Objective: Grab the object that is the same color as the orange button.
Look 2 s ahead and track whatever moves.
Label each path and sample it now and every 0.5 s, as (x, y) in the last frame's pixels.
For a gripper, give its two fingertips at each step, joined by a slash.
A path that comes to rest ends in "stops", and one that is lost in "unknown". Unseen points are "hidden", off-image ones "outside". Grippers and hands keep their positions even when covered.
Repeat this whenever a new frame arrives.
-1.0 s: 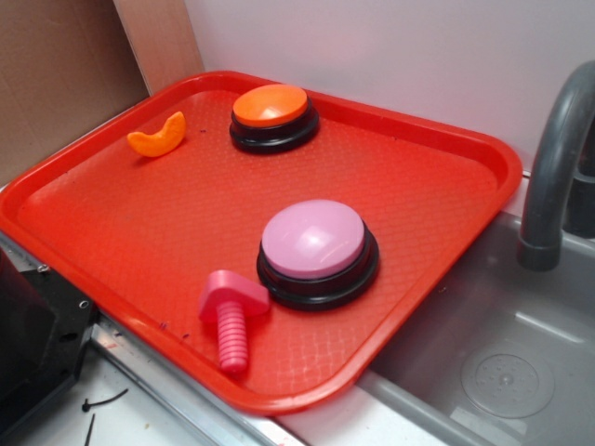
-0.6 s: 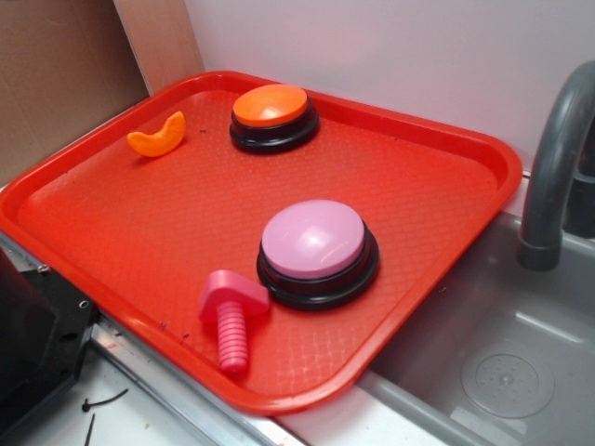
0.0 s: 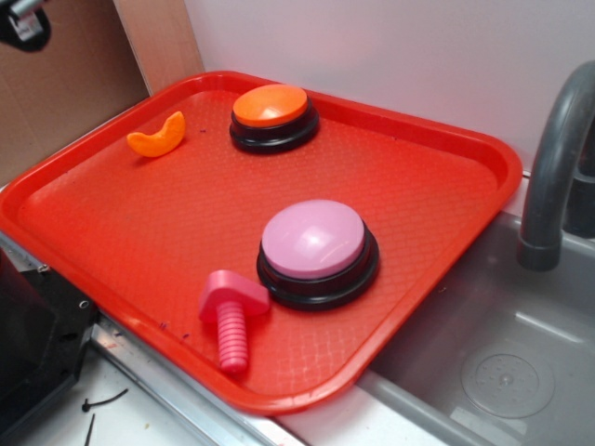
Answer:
orange toy fruit slice: (157, 138) (157, 138) (157, 138) (156, 137) (140, 134)
robot's right gripper: outside/(36, 42) (59, 68)/(109, 84) (125, 129)/(170, 141) (151, 145)/(184, 154) (146, 150)/(167, 155)

